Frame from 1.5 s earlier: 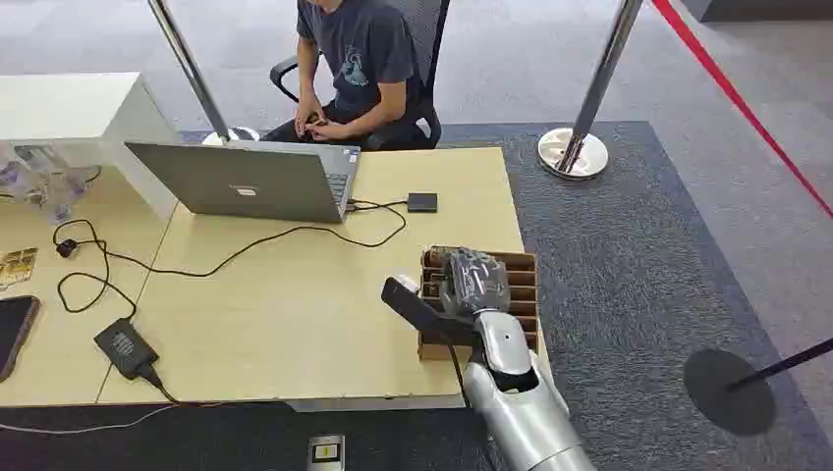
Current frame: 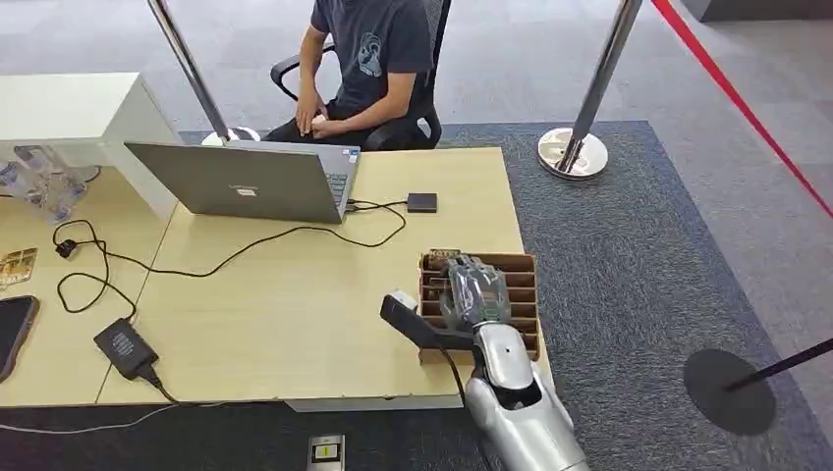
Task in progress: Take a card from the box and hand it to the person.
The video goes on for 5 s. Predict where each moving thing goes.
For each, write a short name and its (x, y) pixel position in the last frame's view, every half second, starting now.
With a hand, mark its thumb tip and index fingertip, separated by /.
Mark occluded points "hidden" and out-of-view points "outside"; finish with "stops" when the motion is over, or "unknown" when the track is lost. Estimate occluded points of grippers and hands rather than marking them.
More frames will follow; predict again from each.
gold patterned card: (445, 256) (446, 261) (449, 262) (451, 260) (451, 258) (452, 258) (452, 258) (456, 252) (463, 243) (471, 234) (458, 218)
five-fingered robot hand: (446, 280)/(452, 259) (446, 281)/(452, 262) (447, 280)/(452, 263) (448, 279)/(452, 263) (448, 279)/(451, 263) (448, 278)/(450, 263) (447, 277)/(450, 262) (452, 269)/(456, 254) (460, 257)/(464, 243) (469, 245)/(473, 231) (458, 227)/(461, 213)
human hand on the right: (320, 122)/(311, 127) (320, 122)/(311, 127) (321, 121)/(312, 127) (321, 120)/(312, 127) (321, 120)/(312, 127) (321, 120)/(312, 127) (321, 120)/(312, 127) (344, 135)/(339, 144) (381, 161)/(383, 171) (418, 187)/(427, 199) (429, 209)/(440, 223)

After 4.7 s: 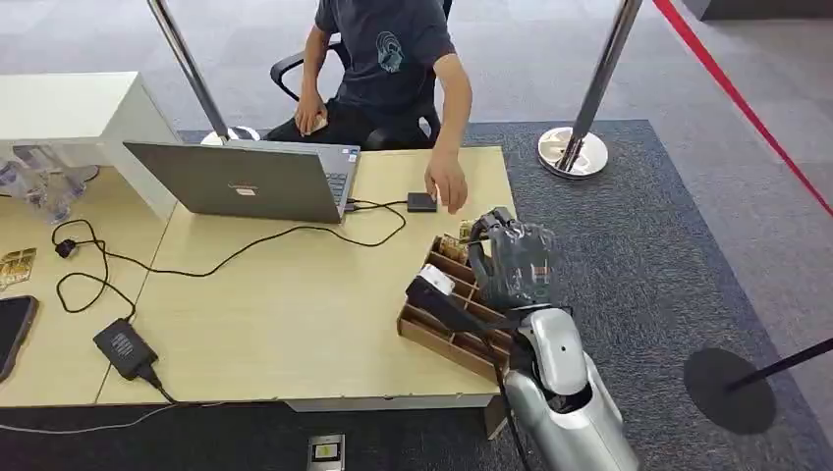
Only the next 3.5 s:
gold patterned card: (474, 230) (448, 210) (423, 189) (400, 185) (392, 192) (387, 187) (358, 147) (321, 104)
five-fingered robot hand: (472, 241)/(476, 226) (448, 218)/(451, 205) (423, 196)/(425, 183) (400, 191)/(402, 178) (392, 199)/(394, 186) (389, 210)/(394, 179) (389, 224)/(401, 157) (394, 225)/(409, 146)
human hand on the left: (323, 118)/(308, 133) (322, 122)/(308, 136) (322, 126)/(307, 139) (323, 127)/(309, 140) (322, 128)/(308, 140) (321, 129)/(306, 140) (325, 116)/(308, 127) (332, 96)/(311, 107)
human hand on the right: (433, 198)/(445, 210) (426, 217)/(436, 232) (418, 236)/(428, 254) (413, 219)/(422, 235) (402, 186)/(409, 200) (392, 178)/(394, 191) (365, 143)/(360, 153) (328, 109)/(320, 116)

